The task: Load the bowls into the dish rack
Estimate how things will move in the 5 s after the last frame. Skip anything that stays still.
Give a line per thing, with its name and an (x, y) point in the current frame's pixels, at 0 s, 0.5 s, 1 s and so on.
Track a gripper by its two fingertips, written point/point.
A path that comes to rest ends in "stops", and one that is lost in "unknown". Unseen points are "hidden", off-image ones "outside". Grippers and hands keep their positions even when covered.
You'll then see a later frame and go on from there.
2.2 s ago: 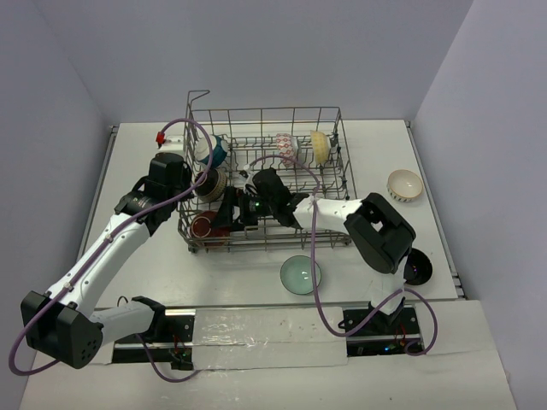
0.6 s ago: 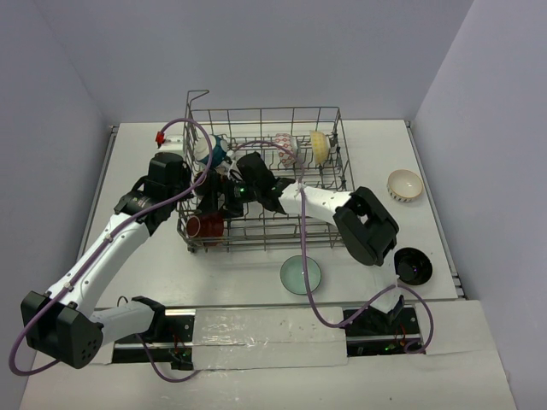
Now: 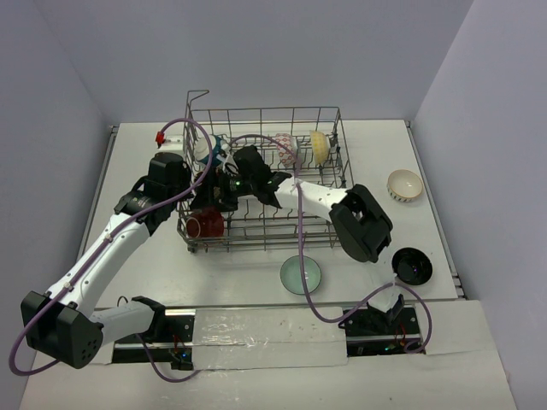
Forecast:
robot's right gripper: (191, 206)/(208, 210) (191, 204)/(208, 209) (196, 209)/(212, 213) (199, 212)/(215, 215) (204, 215)/(224, 216) (209, 203)/(230, 203) (216, 214)/(238, 212) (209, 228)/(231, 224) (208, 236)/(230, 232) (207, 239)/(229, 236) (206, 239)/(228, 237)

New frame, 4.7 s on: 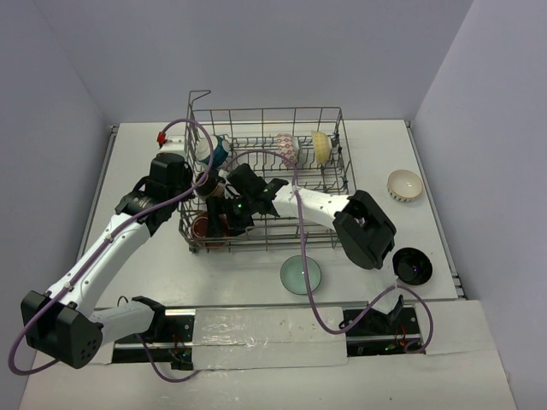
robot's right gripper: (206, 239)/(229, 236) (205, 238)/(228, 236) (197, 225)/(220, 223) (195, 222)/(218, 219) (200, 224)/(217, 224) (203, 225)/(217, 226) (194, 212)/(210, 214) (189, 206)/(206, 208) (193, 189)/(214, 190) (206, 198)/(229, 198) (215, 213)/(239, 208)

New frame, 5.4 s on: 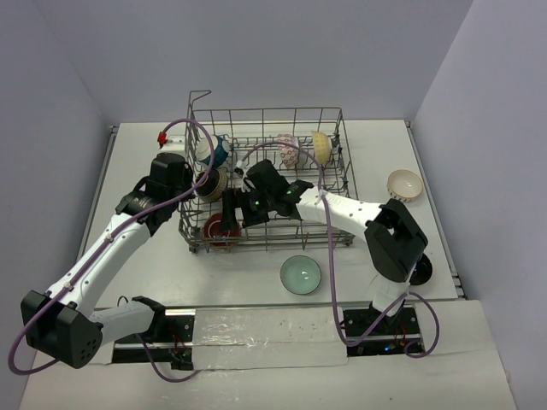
red floral bowl: (222, 231) (222, 231) (222, 231) (221, 231) (220, 231) (220, 231) (217, 222) (212, 209) (211, 212) stops
robot's right gripper: (220, 229)/(242, 225) (221, 235)/(241, 234) (220, 234)/(237, 235) (222, 234)/(235, 236) (221, 234)/(235, 236) (220, 232)/(234, 236) (218, 226)/(231, 231) (211, 209)/(226, 214) (209, 210)/(225, 214) (207, 211)/(225, 216) (207, 214)/(226, 220)

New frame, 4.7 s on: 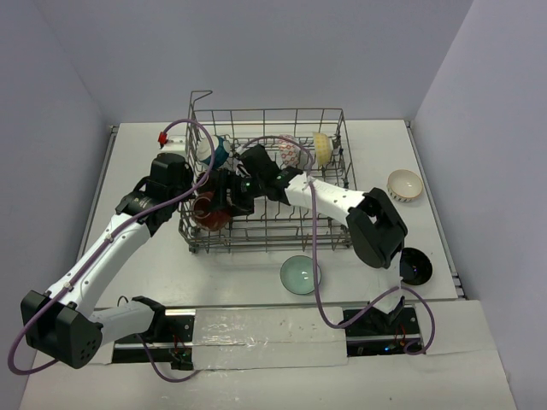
robot's left gripper: (186, 185)/(186, 185) (186, 185)/(186, 185) (186, 185)/(187, 185) (186, 186)/(187, 186) (186, 186)/(187, 186) (187, 186)/(187, 186) (188, 186)/(188, 186) (188, 186)/(188, 186) (182, 189)/(189, 189) (167, 188)/(192, 188) (150, 183)/(184, 179)
robot's right gripper: (207, 210)/(226, 215) (206, 215)/(225, 220) (205, 214)/(224, 219) (199, 209)/(223, 216) (199, 207)/(223, 214) (204, 205)/(228, 211) (207, 201)/(232, 205) (216, 193)/(242, 196) (255, 166)/(286, 164) (285, 180)/(315, 177) (295, 179)/(326, 177)

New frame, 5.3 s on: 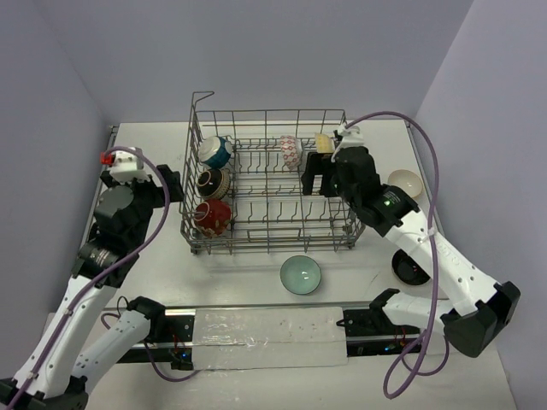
robot's left gripper: (144, 176)/(178, 172) (155, 179)/(189, 178) (177, 154)/(196, 154) (233, 149)/(239, 151) (217, 161)/(236, 167) (189, 167)/(221, 175) stops
robot's right gripper: (303, 176)/(334, 176) (333, 170)/(364, 178) (326, 172)/(355, 180) (341, 165)/(371, 176) (383, 166)/(405, 184) (401, 182)/(418, 202) (404, 188)/(417, 207) (404, 186)/(415, 204) (412, 189)/(420, 203) (411, 190)/(417, 200) (410, 197)/(412, 200)

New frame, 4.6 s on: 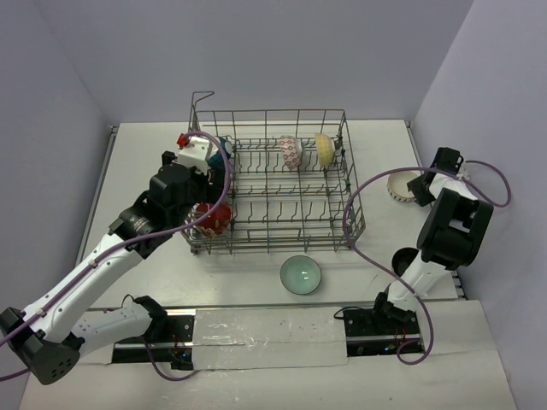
cream patterned bowl: (404, 185) (403, 185) (397, 182) (373, 155) (340, 153) (298, 173) (283, 179) (281, 180) (277, 181) stops
robot's left gripper: (189, 170)/(222, 178) (190, 171)/(222, 179) (190, 171)/(223, 179) (193, 171)/(225, 182) (200, 171)/(230, 185) (247, 173)/(269, 199) (263, 189)/(276, 217) (271, 202)/(278, 220) (276, 208)/(276, 209) (277, 211)/(277, 211) (271, 204)/(276, 217)
robot's right gripper: (411, 191)/(417, 200) (410, 198)/(411, 200) (406, 198)/(407, 199) (387, 163)/(388, 165) (354, 148)/(355, 148) (301, 175)/(302, 175) (296, 183)/(297, 183) (293, 183)/(295, 183) (290, 186)/(292, 186) (289, 187)/(290, 187) (288, 183)/(289, 183)

